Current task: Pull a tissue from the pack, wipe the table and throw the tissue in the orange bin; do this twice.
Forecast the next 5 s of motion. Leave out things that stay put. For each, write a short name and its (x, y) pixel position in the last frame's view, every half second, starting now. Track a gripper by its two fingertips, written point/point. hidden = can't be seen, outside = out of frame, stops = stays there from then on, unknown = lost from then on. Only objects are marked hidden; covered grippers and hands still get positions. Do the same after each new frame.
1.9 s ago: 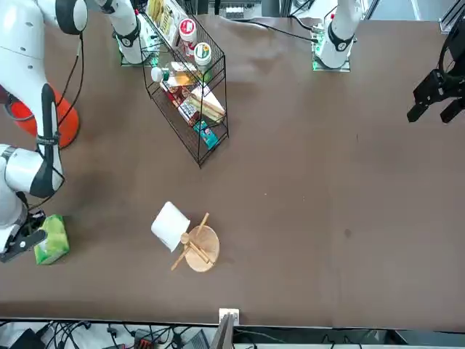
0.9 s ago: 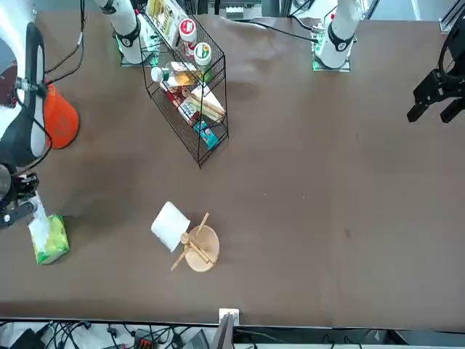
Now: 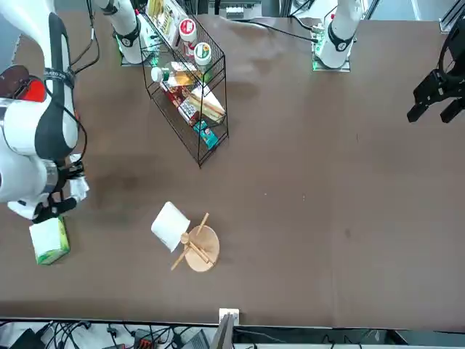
white tissue: (78, 179) (110, 173) (123, 180) (121, 183) (123, 185) (127, 186) (127, 186) (126, 187) (128, 187) (126, 187) (120, 187)
left gripper: (82, 167)/(82, 172) (110, 169)/(110, 173) (119, 175)/(119, 179) (117, 176)/(117, 180) (122, 178)/(122, 181) (130, 179)/(130, 183) (131, 181)/(131, 184) (128, 182)/(128, 186) (132, 183)/(132, 187) (131, 184)/(131, 187) (125, 184)/(125, 187)

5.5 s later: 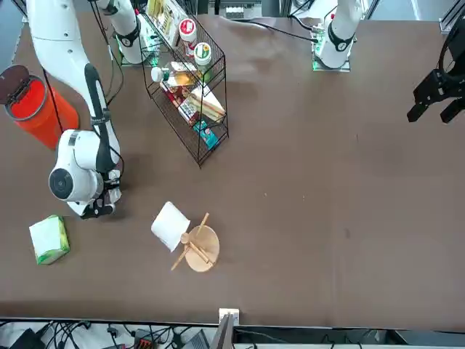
white tissue: (114, 187) (107, 170) hidden hidden hidden hidden hidden hidden hidden hidden hidden
left gripper: (119, 183)/(119, 187) (103, 165)/(103, 168) (68, 142)/(68, 146) (32, 122)/(32, 125) (17, 110)/(17, 113) (16, 109)/(16, 112) (21, 111)/(21, 115) (25, 111)/(23, 115) (29, 112)/(25, 116) (34, 113)/(26, 116) (31, 116)/(20, 119)

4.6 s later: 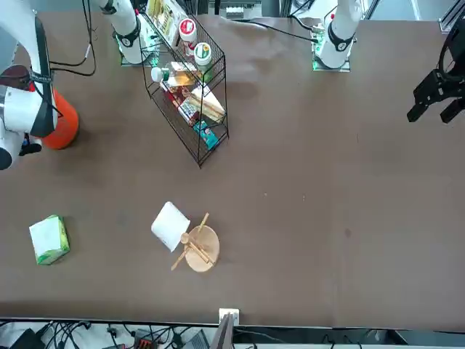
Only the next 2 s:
left gripper: (35, 113)/(26, 116) (31, 119)/(17, 123) (31, 131)/(5, 135) (30, 137)/(1, 140) (36, 133)/(4, 137)

